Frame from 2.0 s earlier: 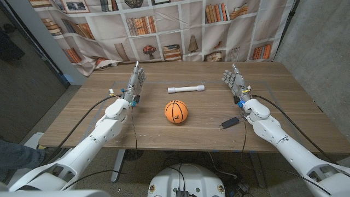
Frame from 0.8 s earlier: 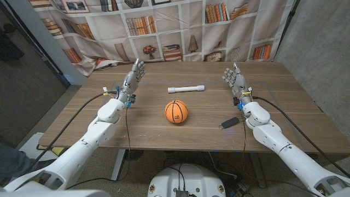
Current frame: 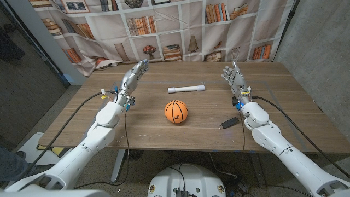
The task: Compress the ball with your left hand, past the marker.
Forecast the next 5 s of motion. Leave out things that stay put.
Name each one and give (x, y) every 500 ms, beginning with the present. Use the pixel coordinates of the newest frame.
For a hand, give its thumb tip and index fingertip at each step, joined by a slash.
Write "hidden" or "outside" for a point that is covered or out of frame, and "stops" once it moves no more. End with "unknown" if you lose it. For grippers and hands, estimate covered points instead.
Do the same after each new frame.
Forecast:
left robot hand: (142, 61)/(147, 60) (145, 63)/(149, 60) (149, 68)/(151, 60) (156, 75)/(157, 63) (164, 82)/(164, 68) (171, 88)/(170, 72) (177, 93)/(176, 75) (179, 99)/(179, 77) (179, 104)/(179, 80) (178, 108)/(180, 83) (178, 111)/(181, 86)

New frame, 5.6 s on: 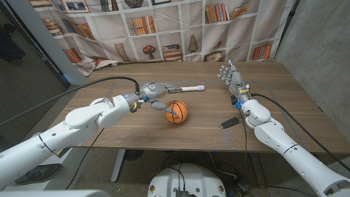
small orange basketball: (176, 112) (176, 112) (176, 112) (176, 112) (176, 112) (177, 112) (177, 111) (176, 105) (175, 100) (174, 95) (175, 93)
left robot hand: (177, 114)/(182, 89) (178, 116)/(183, 92) (179, 118)/(185, 96) (181, 120)/(187, 99) (182, 122)/(189, 101) (181, 122)/(189, 103) (180, 121)/(189, 104) (179, 115)/(188, 98) (178, 109)/(187, 91) (177, 104)/(186, 86) (178, 103)/(187, 85)

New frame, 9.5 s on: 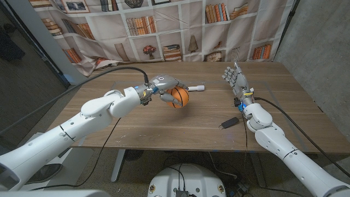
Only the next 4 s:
small orange basketball: (178, 97) (178, 98) (176, 100) (180, 103) (187, 104) (194, 104) (200, 106) (207, 114) (212, 124)
left robot hand: (182, 104)/(188, 89) (183, 105)/(188, 90) (182, 106)/(186, 91) (181, 106)/(184, 93) (180, 107)/(182, 94) (181, 105)/(182, 92) (181, 100)/(180, 86) (173, 87)/(170, 77) (165, 78)/(161, 71)

